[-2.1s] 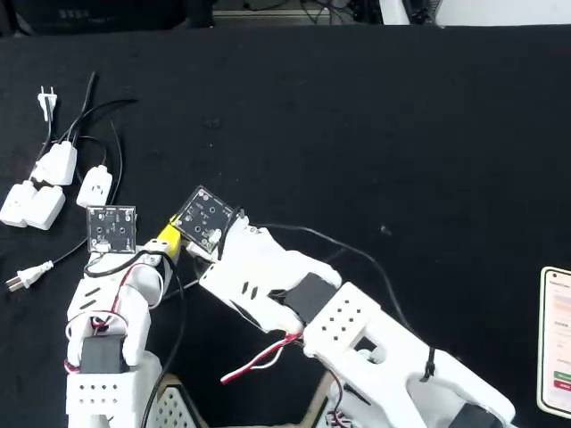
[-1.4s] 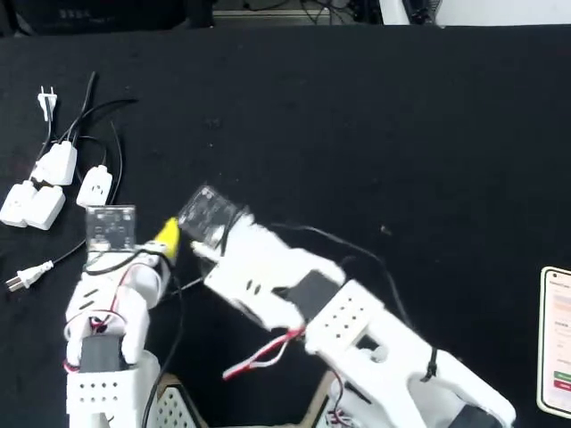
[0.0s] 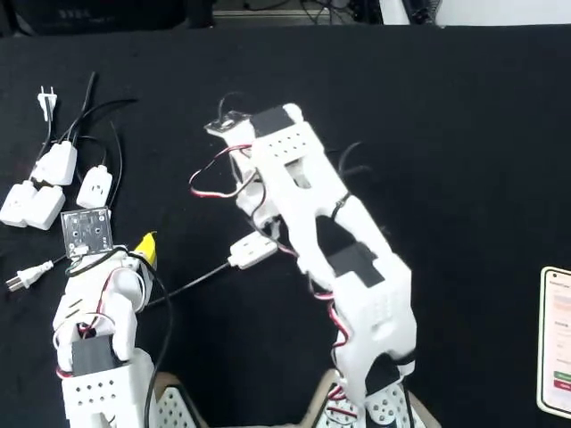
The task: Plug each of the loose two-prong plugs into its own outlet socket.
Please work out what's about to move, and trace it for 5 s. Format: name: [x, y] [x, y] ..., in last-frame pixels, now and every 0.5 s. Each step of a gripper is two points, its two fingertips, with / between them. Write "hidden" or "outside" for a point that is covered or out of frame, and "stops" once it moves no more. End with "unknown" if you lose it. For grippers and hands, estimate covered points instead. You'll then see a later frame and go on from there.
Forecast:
white outlet socket with black cord: [252, 250] [252, 250] [252, 250] [252, 250] [252, 250] [252, 250] [251, 249] [244, 253] [234, 263] stops
white two-prong plug with black cord: [273, 230] [275, 228] [274, 227] [271, 234] [270, 234] [269, 234] [268, 232] [261, 237] [250, 249] hidden hidden
right gripper: [265, 236]/[278, 226] [267, 235]/[280, 224] [266, 234]/[279, 223] [264, 239]/[277, 228] [263, 239]/[276, 228] [262, 239]/[276, 228] [261, 238]/[274, 228] [254, 243]/[267, 232] [243, 254]/[256, 244] stops

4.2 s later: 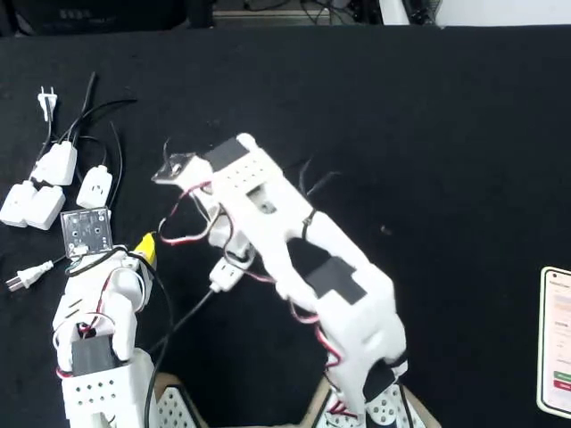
white outlet socket with black cord: [230, 268] [233, 266] [235, 263] [237, 260] [238, 252] [241, 243] stops
white two-prong plug with black cord: [244, 255] hidden hidden hidden hidden hidden hidden hidden [261, 235] hidden hidden
left gripper: [153, 234]/[145, 240] [153, 234]/[145, 240] [153, 234]/[145, 240] [153, 234]/[145, 240] [167, 241]/[156, 245] [197, 251]/[185, 254] [205, 262]/[191, 263] [207, 273]/[192, 273] [208, 282]/[193, 280] [203, 277]/[188, 276] [153, 250]/[142, 254]
right gripper: [237, 260]/[251, 250] [240, 257]/[253, 247] [242, 254]/[256, 244] [244, 251]/[259, 241] [246, 248]/[260, 237] [252, 241]/[266, 230] [254, 240]/[267, 229] [255, 240]/[268, 230] [255, 241]/[268, 230] [249, 235]/[264, 224] [243, 246]/[254, 228]

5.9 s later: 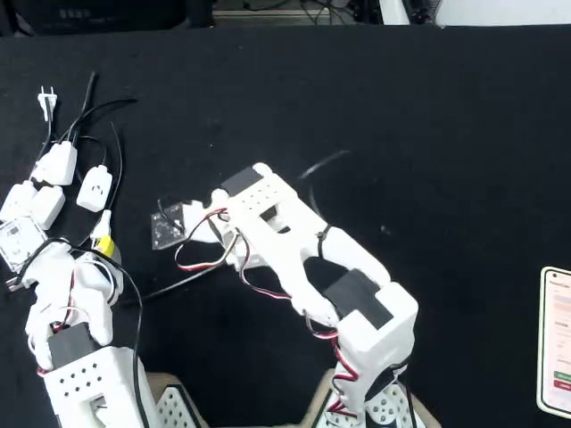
white outlet socket with black cord: [250, 252] [265, 237] [337, 195] [415, 171] [477, 152] hidden hidden hidden [486, 165] stops
left gripper: [107, 235]/[100, 243] [107, 235]/[100, 243] [107, 235]/[100, 243] [107, 235]/[100, 243] [107, 235]/[100, 243] [107, 235]/[100, 243] [107, 235]/[100, 243] [107, 235]/[100, 243] [107, 235]/[100, 243] [120, 229]/[111, 238] [133, 232]/[123, 240]
right gripper: [248, 267]/[249, 240] [262, 252]/[266, 225] [330, 205]/[345, 188] [407, 176]/[428, 170] [467, 152]/[494, 155] [467, 144]/[497, 148] [466, 135]/[501, 141] [432, 109]/[473, 114] [370, 111]/[410, 111] [275, 214]/[302, 201] [272, 235]/[303, 223]

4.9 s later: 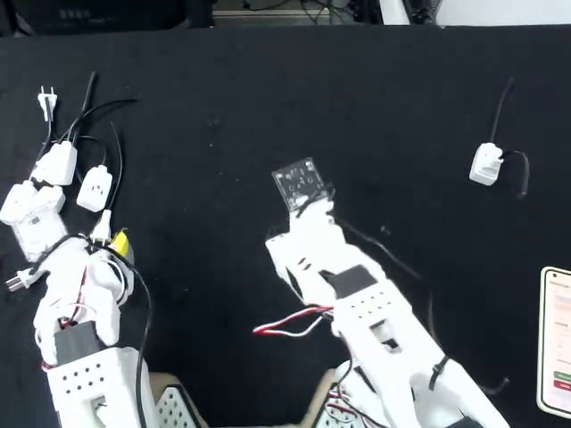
white outlet socket with black cord: [95, 188] [95, 188] [95, 188] [95, 188] [95, 188] [95, 188] [95, 188] [93, 189] [124, 210] [160, 238] [179, 270]
left gripper: [124, 230]/[114, 239] [170, 240]/[158, 243] [134, 210]/[116, 217] [124, 197]/[97, 201] [117, 191]/[86, 192] [112, 189]/[81, 189] [111, 192]/[82, 188] [108, 194]/[81, 187] [142, 214]/[114, 206] [182, 241]/[152, 232] [200, 271]/[170, 261]
right gripper: [272, 235]/[303, 223] [271, 235]/[304, 225] [271, 235]/[304, 225] [271, 236]/[304, 225] [271, 236]/[304, 226] [271, 236]/[304, 226] [271, 236]/[304, 226] [271, 236]/[304, 226] [286, 231]/[322, 223] [302, 226]/[339, 220] [302, 226]/[339, 220]

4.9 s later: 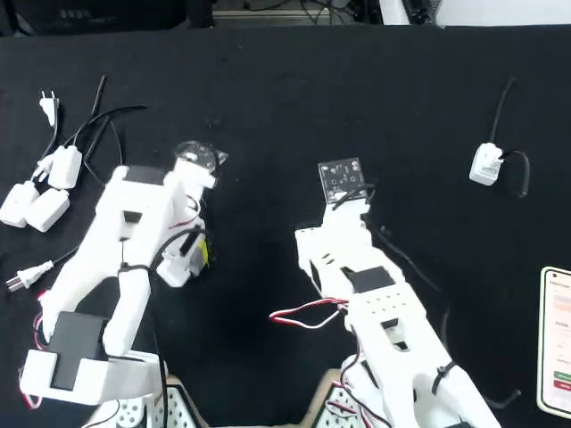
white outlet socket with black cord: [178, 265] [183, 290] [175, 281] [194, 289] [210, 293] [222, 293] [234, 293] [260, 284] stops
left gripper: [200, 268]/[170, 259] [202, 280]/[174, 270] [166, 264]/[150, 257] [185, 283]/[173, 277] [200, 298]/[191, 294] [210, 306]/[201, 303] [220, 314]/[211, 312] [261, 304]/[252, 304] [240, 262]/[231, 261] [205, 251]/[196, 255] [181, 252]/[172, 258]
right gripper: [302, 226]/[339, 220] [302, 226]/[339, 220] [302, 226]/[339, 220] [302, 226]/[339, 220] [313, 222]/[350, 218] [340, 209]/[378, 211] [367, 197]/[407, 205] [373, 194]/[412, 203] [372, 193]/[411, 202] [372, 193]/[411, 202] [365, 193]/[404, 202]

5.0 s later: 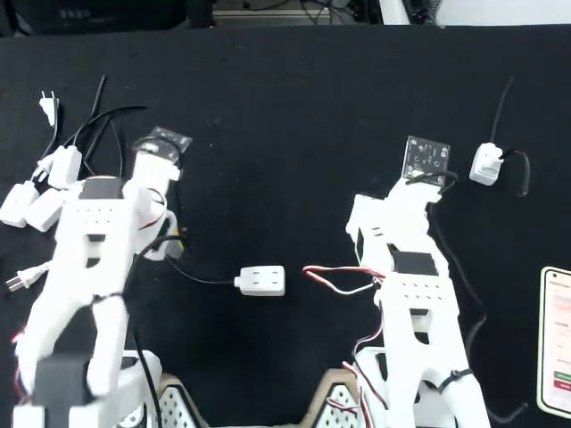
white outlet socket with black cord: [260, 281] [260, 281] [260, 281] [260, 281] [260, 281] hidden [266, 273] [261, 263] [253, 250] [250, 245] [250, 245]
left gripper: [181, 252]/[172, 258] [188, 284]/[178, 288] [170, 266]/[161, 273] [166, 263]/[157, 270] [166, 262]/[157, 269] [157, 257]/[151, 267] [144, 257]/[140, 267] [141, 257]/[137, 267] [141, 257]/[137, 267] [112, 247]/[105, 259] [71, 257]/[61, 268]
right gripper: [365, 193]/[404, 202] [278, 251]/[308, 235] [259, 290]/[275, 261] [260, 298]/[270, 266] [266, 298]/[271, 267] [266, 302]/[268, 272] [263, 290]/[266, 261] [260, 278]/[265, 249] [260, 267]/[270, 239] [262, 265]/[280, 240] [262, 267]/[285, 243]

